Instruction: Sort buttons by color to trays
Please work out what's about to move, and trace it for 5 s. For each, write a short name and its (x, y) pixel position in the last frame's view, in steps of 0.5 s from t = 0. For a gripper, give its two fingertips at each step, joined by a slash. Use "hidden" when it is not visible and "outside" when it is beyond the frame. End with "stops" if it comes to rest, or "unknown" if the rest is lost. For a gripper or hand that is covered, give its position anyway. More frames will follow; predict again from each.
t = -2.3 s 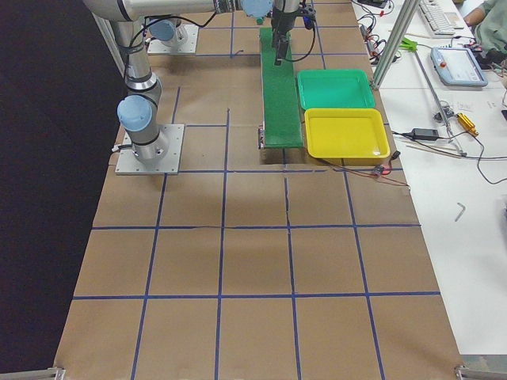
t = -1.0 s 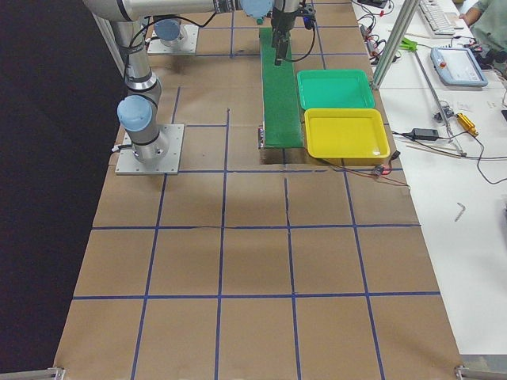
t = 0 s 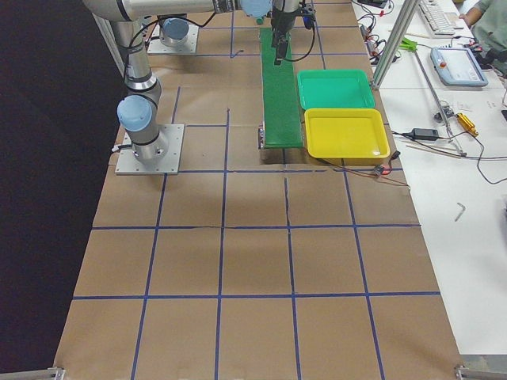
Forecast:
robot's left gripper: (283, 1)/(271, 4) (282, 11)/(267, 11) (285, 20)/(270, 19) (285, 23)/(274, 22) (283, 16)/(275, 16) (282, 17)/(273, 16) (280, 30)/(271, 29) (281, 30)/(267, 29) (280, 16)/(264, 14) (266, 8)/(251, 5) (260, 15)/(246, 12)
robot's right gripper: (274, 48)/(278, 64) (274, 48)/(278, 64) (274, 48)/(278, 64) (274, 48)/(278, 64) (274, 48)/(278, 64) (274, 48)/(278, 64) (273, 49)/(277, 65) (270, 50)/(278, 65) (259, 57)/(276, 70) (252, 56)/(274, 63) (260, 60)/(282, 60)

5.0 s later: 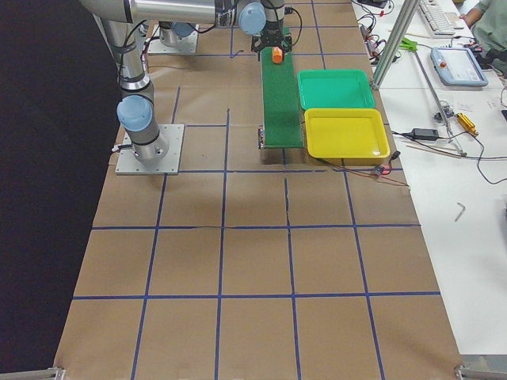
orange cylinder: (277, 55) (278, 60) (278, 66) (279, 73) (279, 80) (280, 88) (281, 96) (281, 103) (282, 112) (283, 120) (284, 129)
robot's left gripper: (260, 15)/(246, 13) (262, 18)/(248, 16) (263, 21)/(251, 20) (262, 21)/(255, 21) (268, 19)/(262, 18) (273, 29)/(266, 30) (277, 31)/(266, 32) (277, 15)/(263, 17) outside/(257, 3) outside (266, 1)/(257, 6)

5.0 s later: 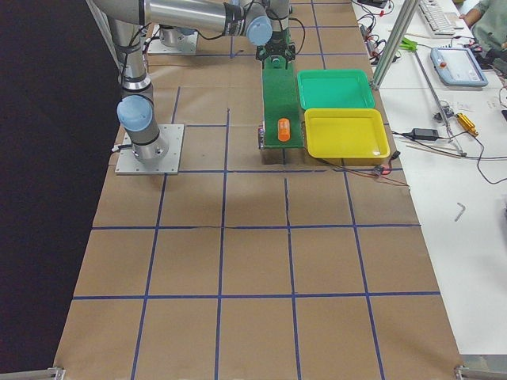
orange cylinder: (284, 129) (285, 147) (285, 163) (285, 171) (285, 177) stops
orange cylinder: hidden hidden hidden hidden (278, 5) hidden hidden hidden hidden hidden (279, 63)
green push button: (275, 60) (275, 66) (276, 72) (277, 79) (279, 86) (285, 90) (298, 85) (310, 81) stops
robot's left gripper: (266, 2)/(257, 6) (263, 4)/(256, 8) (264, 1)/(259, 4) outside (281, 12)/(272, 12) (278, 29)/(269, 28) (276, 28)/(262, 27) (271, 5)/(258, 7) outside/(249, 1) (252, 6)/(248, 9) (253, 13)/(250, 15)
robot's right gripper: (263, 67)/(284, 68) (270, 62)/(290, 61) (269, 64)/(287, 63) (270, 75)/(288, 74) (274, 85)/(289, 85) (280, 90)/(289, 90) (291, 88)/(301, 87) (308, 82)/(317, 80) (309, 76)/(323, 72) (311, 63)/(332, 59) (282, 54)/(305, 53)

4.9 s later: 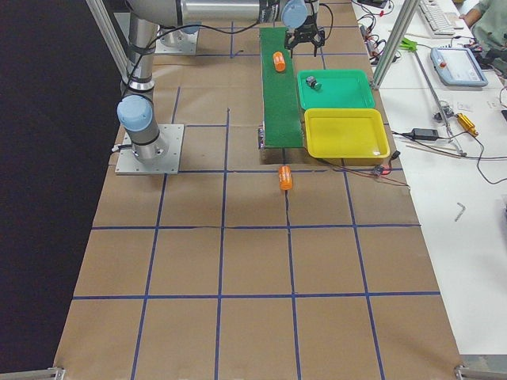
orange cylinder: (279, 61) (279, 68) (280, 75) (280, 83) (281, 90) (282, 98) (282, 106) (283, 114) (284, 122) (285, 134) (287, 153)
yellow push button: hidden hidden hidden hidden hidden hidden hidden (275, 50) (275, 56) (276, 61) (276, 68)
robot's left gripper: (253, 11)/(250, 14) (252, 15)/(250, 16) (256, 7)/(254, 9) (266, 8)/(262, 10) (271, 22)/(265, 23) (272, 31)/(265, 31) (276, 39)/(268, 39) (283, 33)/(267, 33) (282, 11)/(268, 15) (274, 2)/(262, 7) (271, 9)/(261, 13)
robot's right gripper: (291, 57)/(312, 55) (270, 55)/(292, 55) (267, 58)/(289, 58) (267, 57)/(288, 57) (266, 59)/(288, 59) (266, 60)/(288, 59) (266, 60)/(288, 59) (266, 60)/(288, 60) (267, 60)/(289, 60) (273, 62)/(294, 61) (273, 63)/(292, 62)

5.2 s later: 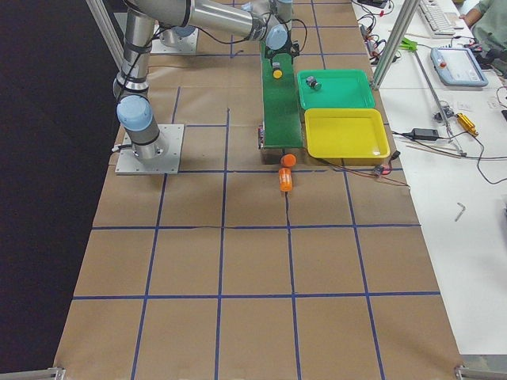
orange cylinder: (288, 161) (294, 162) (301, 163) (307, 164) stops
yellow push button: (276, 70) (281, 77) (286, 83) (291, 89) (303, 104) (316, 120) (328, 134) stops
yellow push button: hidden hidden hidden hidden hidden hidden (276, 45) hidden (278, 62) (278, 66) (278, 72)
robot's left gripper: (270, 11)/(261, 15) (268, 13)/(264, 15) (272, 6)/(267, 8) (278, 13)/(271, 15) (278, 30)/(270, 30) (277, 38)/(270, 37) (284, 27)/(269, 27) (284, 3)/(272, 8) outside outside/(276, 4) (282, 2)/(281, 9)
robot's right gripper: (272, 65)/(291, 64) (270, 73)/(289, 71) (274, 84)/(291, 84) (284, 90)/(292, 90) (301, 97)/(309, 95) (323, 123)/(332, 121) (323, 125)/(341, 121) (300, 98)/(322, 96) (280, 77)/(301, 76) (269, 65)/(288, 65) (268, 67)/(287, 66)

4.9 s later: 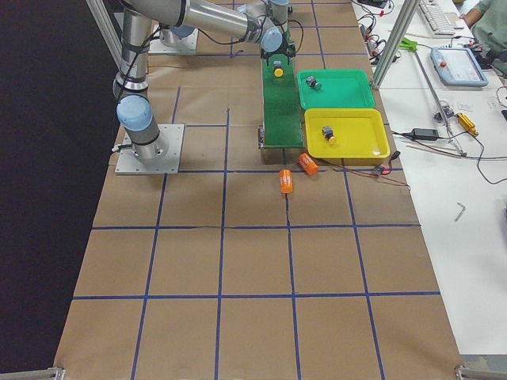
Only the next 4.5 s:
yellow push button: (278, 70) (279, 77) (281, 83) (290, 89) (306, 92) (323, 110) (340, 128) (345, 132) stops
green push button: hidden hidden hidden hidden hidden hidden (276, 35) (276, 42) (276, 51) (276, 57)
robot's left gripper: (280, 1)/(279, 8) (283, 6)/(281, 13) (284, 10)/(283, 15) (289, 2)/(287, 6) (297, 2)/(291, 5) (291, 24)/(283, 25) (280, 36)/(272, 36) (283, 38)/(269, 38) (287, 23)/(271, 27) (280, 3)/(268, 10)
robot's right gripper: (268, 65)/(287, 64) (270, 73)/(288, 71) (277, 85)/(291, 84) (283, 91)/(292, 91) (303, 94)/(312, 93) (333, 114)/(342, 111) (341, 125)/(353, 121) (329, 111)/(351, 106) (304, 85)/(326, 84) (280, 76)/(301, 77)

